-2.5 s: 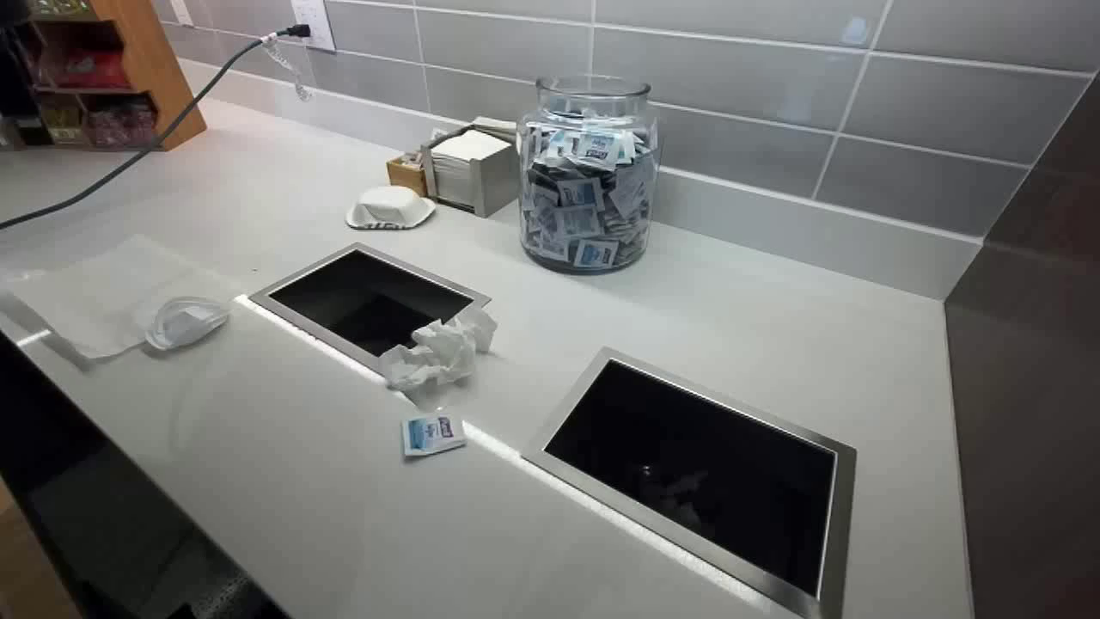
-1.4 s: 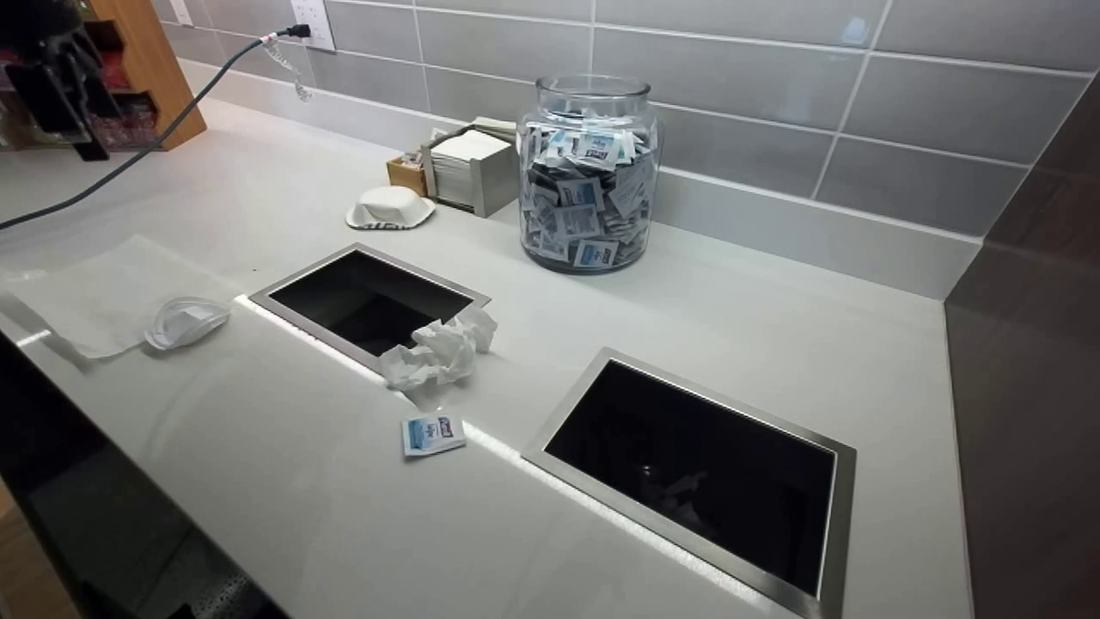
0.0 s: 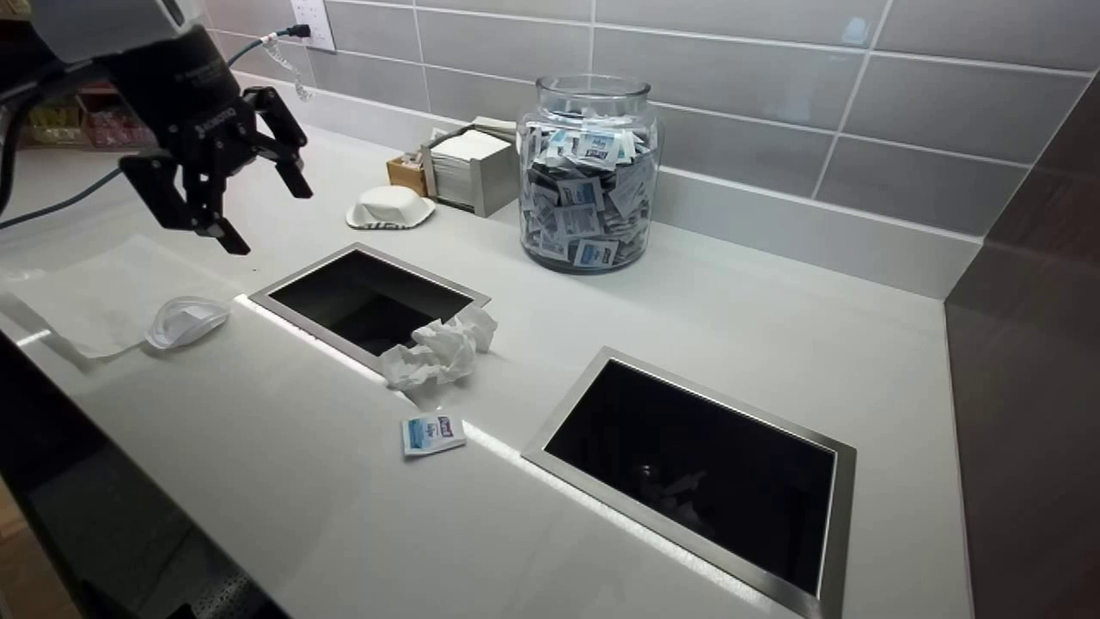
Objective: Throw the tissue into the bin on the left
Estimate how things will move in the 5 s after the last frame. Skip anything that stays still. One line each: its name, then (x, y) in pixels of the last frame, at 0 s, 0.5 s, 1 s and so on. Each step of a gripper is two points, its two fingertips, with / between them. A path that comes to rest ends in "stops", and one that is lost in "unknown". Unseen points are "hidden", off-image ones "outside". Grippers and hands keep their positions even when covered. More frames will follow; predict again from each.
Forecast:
crumpled white tissue: (438, 352) (438, 352) (438, 352) (438, 352) (438, 352) (438, 348) (439, 348) (443, 350) (449, 348) (464, 363) (474, 372)
gripper: (245, 253)/(304, 202) (312, 310)/(387, 263) (362, 339)/(434, 297) (371, 339)/(440, 299) (385, 356)/(448, 314) (396, 370)/(455, 329) (401, 374)/(456, 335) (426, 365)/(449, 349) (439, 358)/(443, 355) (454, 375)/(463, 369) (444, 374)/(488, 342)

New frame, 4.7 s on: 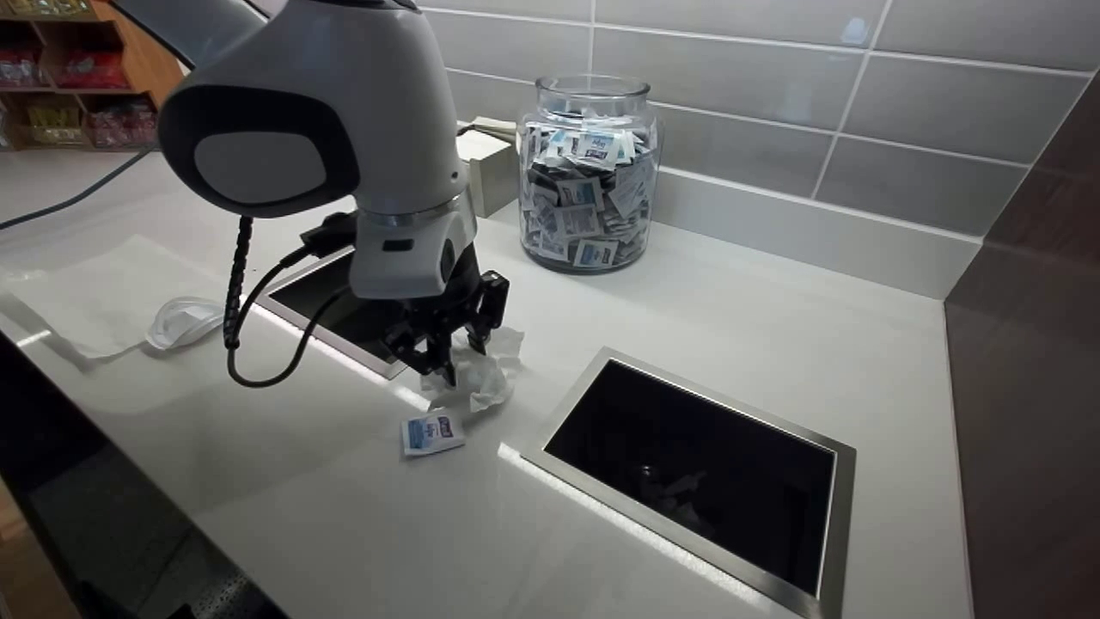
crumpled white tissue: (473, 373) (475, 370) (477, 367) (474, 366) (473, 368) (478, 358) (481, 332) (483, 331) (486, 351) (486, 352) (496, 351)
gripper: (452, 381)/(477, 363) (437, 365)/(495, 322) (447, 356)/(505, 311) (452, 371)/(507, 328) (459, 386)/(497, 358) (480, 371)/(486, 366) (477, 358)/(492, 346) (459, 337)/(504, 300) (442, 349)/(493, 307) (442, 378)/(487, 337) (468, 371)/(485, 353)

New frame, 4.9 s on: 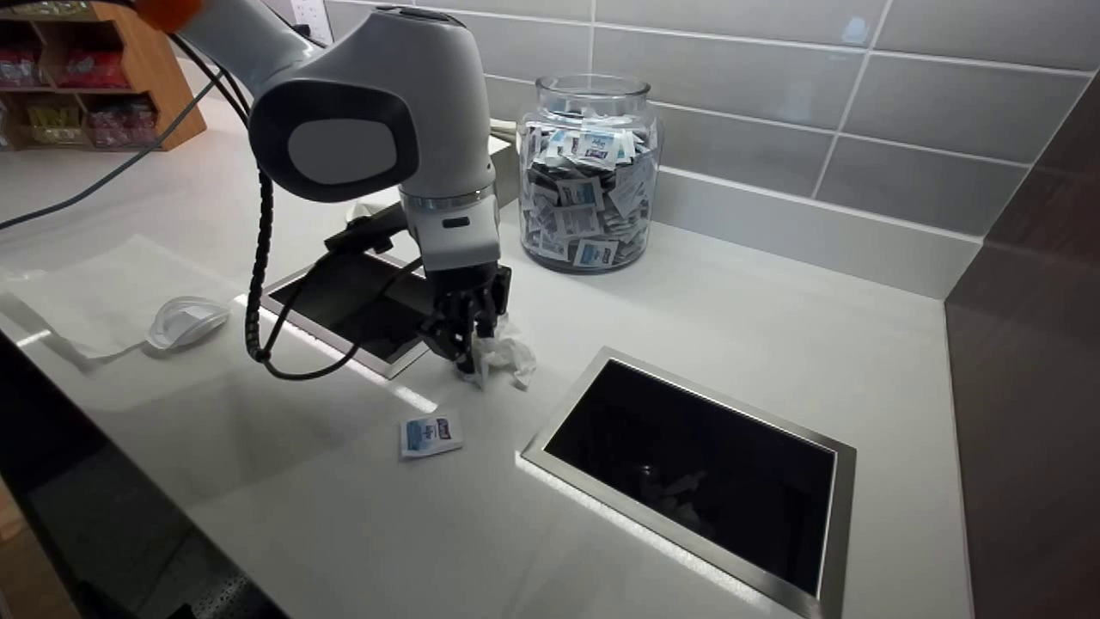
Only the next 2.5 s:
crumpled white tissue: (495, 351) (497, 349) (449, 299) (425, 315) (402, 331) (380, 346)
gripper: (465, 373)/(486, 352) (483, 357)/(486, 354) (445, 307)/(447, 304) (373, 280)/(375, 277) (346, 278)/(363, 252) (330, 277)/(361, 234)

